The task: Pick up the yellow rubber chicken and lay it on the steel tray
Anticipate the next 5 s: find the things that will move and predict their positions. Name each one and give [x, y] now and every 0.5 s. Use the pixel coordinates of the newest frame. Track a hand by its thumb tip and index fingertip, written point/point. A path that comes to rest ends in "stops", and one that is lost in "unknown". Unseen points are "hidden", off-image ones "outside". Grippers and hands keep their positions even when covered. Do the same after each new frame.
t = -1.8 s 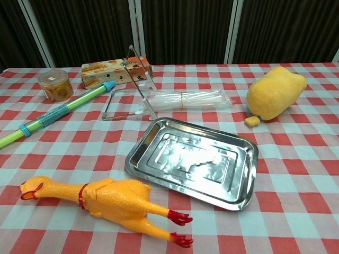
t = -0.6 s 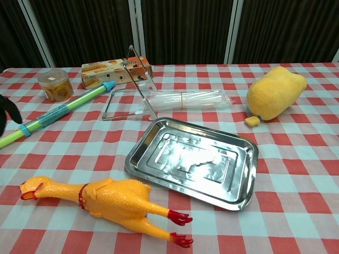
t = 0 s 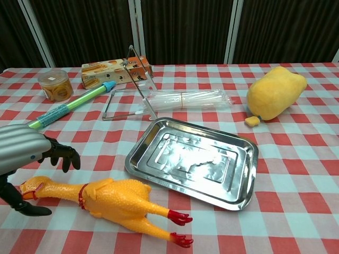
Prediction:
yellow rubber chicken: [110, 203] [110, 203] [111, 202] [119, 193] [128, 147] [143, 96] [187, 66] [226, 72] [252, 84] [261, 89] [259, 89]
left robot hand: [51, 213]/[78, 168] [82, 218]/[103, 178] [94, 215]/[109, 180] [103, 205]/[112, 173] [109, 155]/[118, 125] [121, 100]/[131, 70] [165, 69]/[176, 35] [205, 75]/[216, 42] [232, 86]/[240, 53] [242, 93]/[250, 59] [242, 96]/[250, 62]
right robot hand: outside outside outside outside outside outside [322, 97]/[291, 50] [296, 106]/[268, 63] [283, 112]/[266, 67] [276, 112]/[270, 70] [273, 109]/[274, 73]

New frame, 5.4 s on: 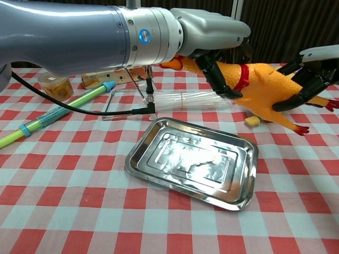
yellow rubber chicken: [258, 88] [260, 85] [262, 78] [259, 86] [258, 94] [262, 97] [266, 96] [266, 96] [265, 98] [260, 99] [247, 106]
left robot hand: [242, 96]/[248, 62] [242, 88]/[245, 57] [241, 84]/[247, 52] [243, 94]/[248, 62] [244, 101]/[247, 71] [247, 101]/[248, 72] [251, 100]/[252, 71] [254, 103]/[255, 73] [253, 108]/[254, 77] [249, 110]/[250, 79] [234, 113]/[235, 83]
right robot hand: [273, 107]/[275, 73] [278, 109]/[284, 71] [293, 108]/[294, 78] [296, 122]/[291, 77] [297, 122]/[277, 76] [291, 116]/[266, 73] [283, 113]/[264, 71] [276, 109]/[273, 75] [278, 108]/[276, 76] [287, 114]/[276, 78] [313, 126]/[278, 81]

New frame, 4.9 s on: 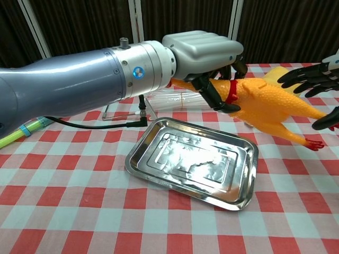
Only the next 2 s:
yellow rubber chicken: [253, 102] [221, 123] [207, 150] [203, 153] [201, 156]
left robot hand: [240, 108]/[242, 78] [208, 131]/[209, 103] [192, 151]/[197, 130] [174, 150]/[192, 98] [57, 101]/[69, 42]

